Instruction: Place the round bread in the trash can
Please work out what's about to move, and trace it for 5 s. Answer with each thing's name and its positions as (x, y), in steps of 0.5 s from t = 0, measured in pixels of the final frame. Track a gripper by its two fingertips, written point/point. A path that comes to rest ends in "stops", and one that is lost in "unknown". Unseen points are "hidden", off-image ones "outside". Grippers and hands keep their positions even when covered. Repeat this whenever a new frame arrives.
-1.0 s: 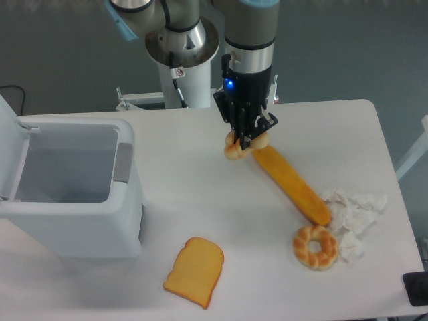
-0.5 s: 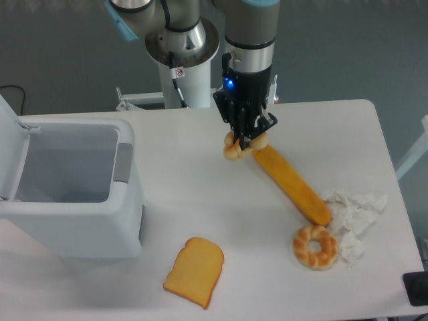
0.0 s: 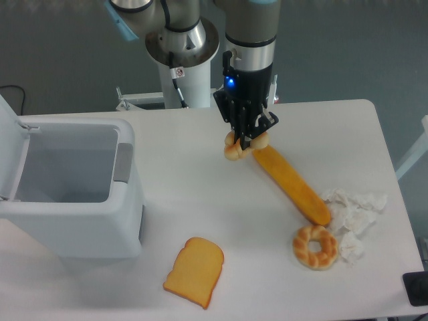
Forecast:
round knotted bread roll: (244, 145) (242, 146) (241, 146) (232, 149) (213, 152) (187, 152) (150, 149) (111, 149) (82, 150) (66, 151) (60, 153)
gripper: (243, 146)/(239, 144) (241, 147)/(237, 144) (241, 147)/(237, 145) (233, 149)/(229, 146) (217, 154)/(212, 152) (195, 155)/(189, 152) (150, 152)/(145, 149) (114, 151)/(109, 148) (85, 154)/(80, 150) (68, 155)/(62, 150) (62, 157)/(55, 151)

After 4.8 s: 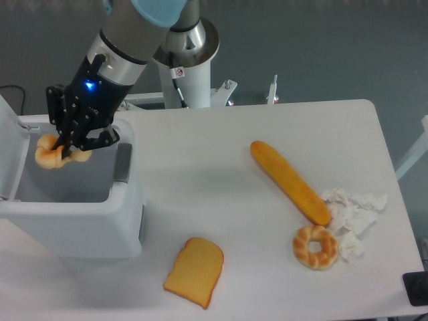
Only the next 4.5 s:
round knotted bread roll: (60, 152) (60, 154) (60, 162) (63, 171) (86, 197) (93, 205) stops
gripper: (62, 156)/(56, 150) (64, 160)/(55, 152) (69, 168)/(54, 154) (71, 169)/(52, 152) (72, 169)/(52, 152) (84, 174)/(45, 139) (110, 176)/(72, 143) (150, 174)/(116, 146) (188, 168)/(165, 143) (202, 162)/(177, 139)

